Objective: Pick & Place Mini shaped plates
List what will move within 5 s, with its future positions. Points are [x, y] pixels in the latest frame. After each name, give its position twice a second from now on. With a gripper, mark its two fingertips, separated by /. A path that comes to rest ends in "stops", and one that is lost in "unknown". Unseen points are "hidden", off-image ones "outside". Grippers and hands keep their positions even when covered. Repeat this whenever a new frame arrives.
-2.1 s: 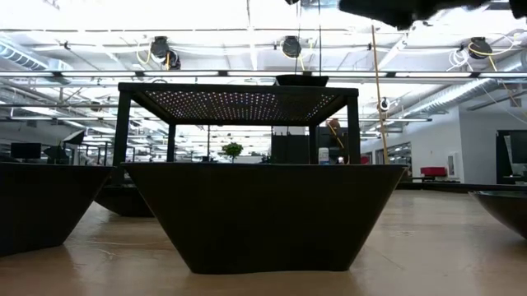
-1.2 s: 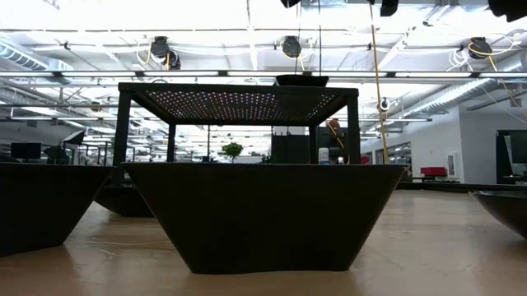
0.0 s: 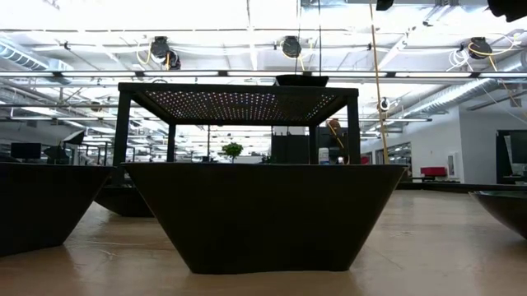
black square mini bowl: hidden hidden hidden [291, 11] [302, 34] [302, 52] [302, 52] [301, 83] stops
robot's right gripper: outside outside outside [319, 5]/[319, 5] [330, 57]/[330, 57] [326, 51]/[326, 51] [325, 52]/[325, 53] [320, 38]/[324, 47] outside outside outside

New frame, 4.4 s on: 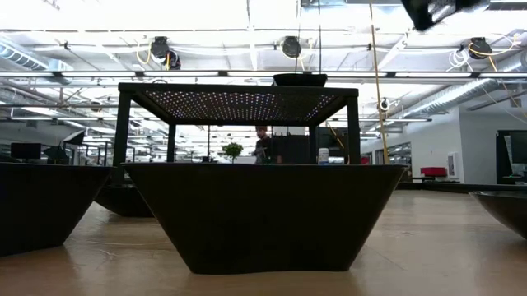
black square mini bowl: [29, 208] [29, 208] [29, 208] [29, 208] [29, 208] [26, 208] [132, 0] [241, 25] [237, 60] [236, 60] [234, 55]
robot's left gripper: outside outside [3, 79]/outside outside outside outside [98, 0]/outside [206, 35]/[206, 35] [203, 62]/[203, 62] stops
robot's right gripper: outside outside outside outside outside outside outside [337, 10]/[330, 29] [301, 2]/[302, 24] [278, 50]/[283, 64] [265, 46]/[267, 50]

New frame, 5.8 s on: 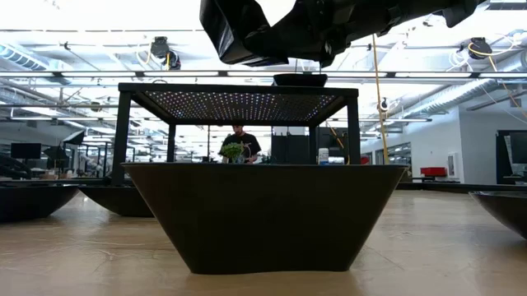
black square mini bowl: [239, 31] [275, 18] [285, 35] [289, 60] [293, 81] [296, 82] stops
black square mini bowl: [266, 215] [266, 215] [266, 215] [266, 215] [266, 215] [266, 215] [266, 215] [266, 215] [241, 214] [178, 209] [114, 204]
robot's left gripper: outside outside outside outside outside outside [224, 8]/outside [179, 155]/[187, 130] [191, 173]/[201, 143] [160, 177]/[164, 156] [55, 167]/[75, 158]
robot's right gripper: [266, 48]/[266, 48] [292, 30]/[292, 30] [317, 62]/[317, 62] [312, 70]/[312, 71] [306, 63]/[311, 68] outside outside outside outside stops

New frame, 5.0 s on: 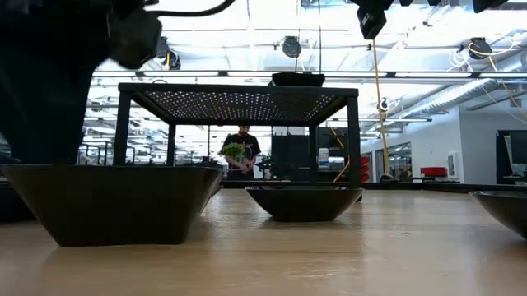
black square mini bowl: [114, 204] [119, 164] [181, 211] [181, 211] [181, 211] [115, 220] [182, 146] [248, 73] [315, 0] [306, 0] [298, 0]
robot's left gripper: [55, 167]/[75, 158] [77, 197]/[98, 187] [102, 174]/[123, 152] [139, 172]/[164, 141] [145, 178]/[157, 163] [157, 156]/[157, 156] outside outside outside outside outside

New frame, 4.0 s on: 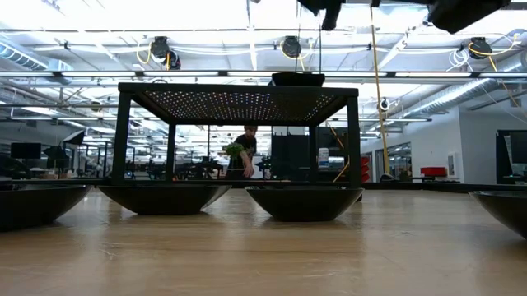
black square mini bowl: [297, 82] [297, 82] [297, 82] [297, 82] [297, 82] [292, 82] [287, 83] stops
black square mini bowl: [315, 0] [306, 0] [298, 0] [290, 0] [295, 42] [292, 67] [288, 76] stops
robot's left gripper: outside outside outside outside outside outside outside [124, 57]/[133, 33] outside outside outside
robot's right gripper: outside outside outside [298, 4]/[298, 4] [313, 52]/[313, 52] [308, 66]/[309, 67] [307, 1]/[311, 16] outside outside outside outside

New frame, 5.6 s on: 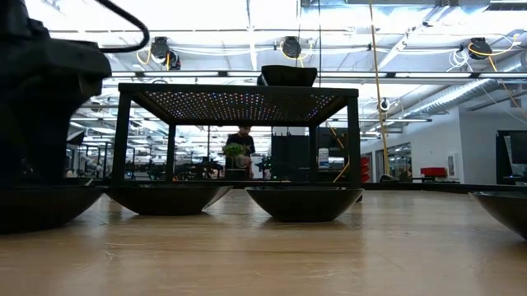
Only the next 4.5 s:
shallow black mini plate: hidden hidden hidden hidden [21, 191] [38, 82] [144, 29] [189, 71] [192, 83] [197, 80]
robot's left gripper: [23, 189]/[58, 181] [22, 153]/[57, 145] outside/[3, 166] outside/[12, 193] outside outside [145, 19]/[145, 18] [173, 78]/[174, 77] [175, 92]/[177, 91] [172, 90]/[185, 82]

